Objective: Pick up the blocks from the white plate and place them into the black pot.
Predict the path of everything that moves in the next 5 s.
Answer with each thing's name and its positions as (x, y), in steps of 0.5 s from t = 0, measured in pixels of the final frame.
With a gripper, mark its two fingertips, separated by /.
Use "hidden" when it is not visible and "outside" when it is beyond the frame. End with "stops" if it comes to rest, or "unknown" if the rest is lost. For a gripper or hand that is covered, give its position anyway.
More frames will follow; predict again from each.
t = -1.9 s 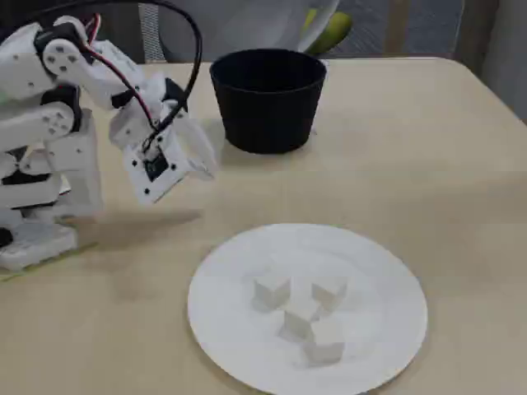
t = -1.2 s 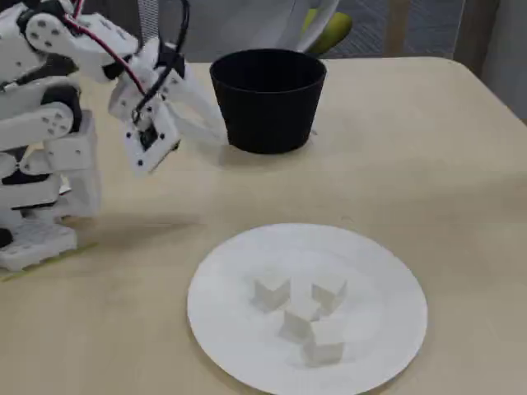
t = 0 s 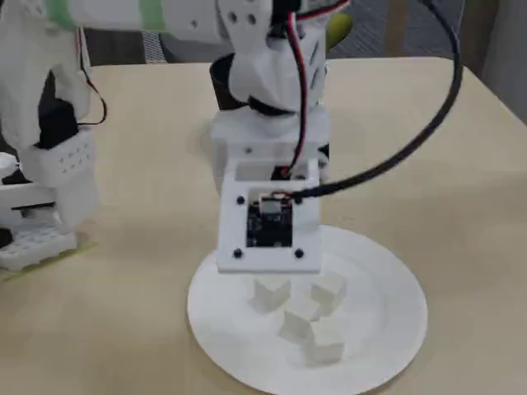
white cube: (326, 342) (326, 342) hidden hidden hidden (395, 143) hidden hidden hidden hidden hidden
gripper: (267, 253)/(267, 253) (289, 301)/(315, 301) (294, 324)/(377, 326) (287, 335)/(361, 341) (297, 347)/(320, 350) (364, 246)/(388, 243) outside (248, 53)/(258, 43) (260, 65)/(289, 35) (280, 66)/(280, 66) (275, 190)/(275, 190)

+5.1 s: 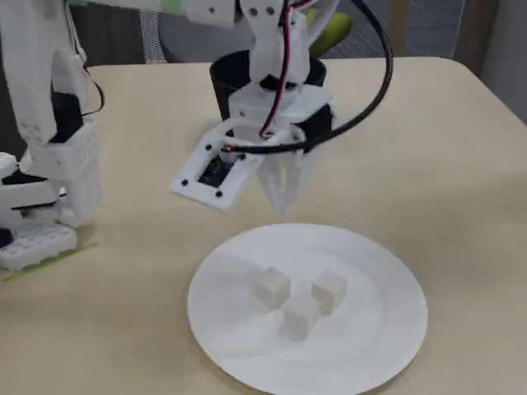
gripper: (280, 207)/(280, 207) (297, 249)/(351, 272) (306, 280)/(361, 306) (311, 293)/(328, 302) (377, 156)/(398, 149) (271, 17)/(280, 3) (266, 50)/(274, 37) (258, 55)/(273, 27) (263, 116)/(263, 116) (260, 213)/(260, 213) (262, 268)/(308, 289)

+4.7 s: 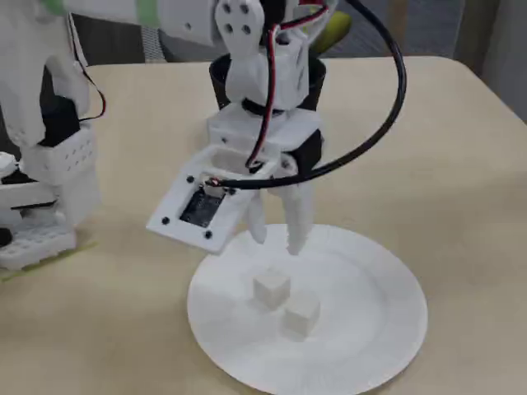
white cube: (301, 316) (301, 316) (301, 316) (317, 318) (346, 213) hidden hidden (280, 61) hidden hidden hidden
gripper: (260, 241)/(280, 248) (272, 281)/(327, 305) (263, 298)/(322, 328) (290, 313)/(309, 322) (374, 234)/(397, 232) (306, 40)/(317, 27) (267, 50)/(272, 36) (268, 53)/(284, 9) (289, 50)/(290, 49) (258, 182)/(258, 182) (273, 255)/(275, 255)

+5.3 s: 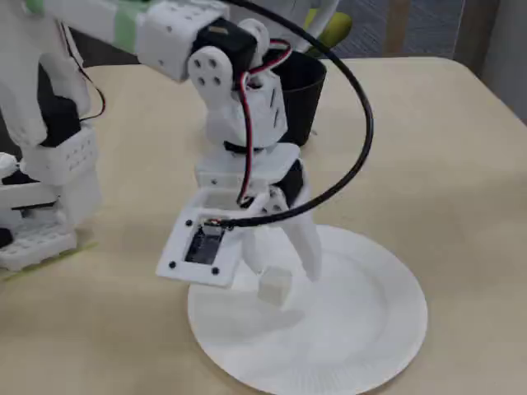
gripper: (264, 272)/(311, 279) (250, 283)/(318, 299) (267, 293)/(285, 298) (352, 174)/(371, 166) (274, 31)/(281, 16) (249, 62)/(255, 48) (265, 61)/(271, 48) (265, 82)/(289, 42) (273, 70)/(274, 69) (241, 55)/(241, 55) (216, 102)/(216, 102)

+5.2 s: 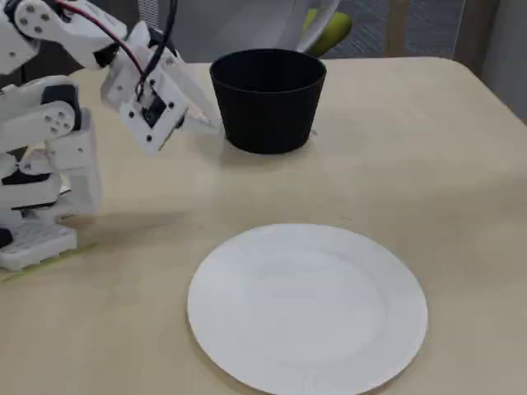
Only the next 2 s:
gripper: (214, 138)/(214, 138) (206, 176)/(206, 176) stops

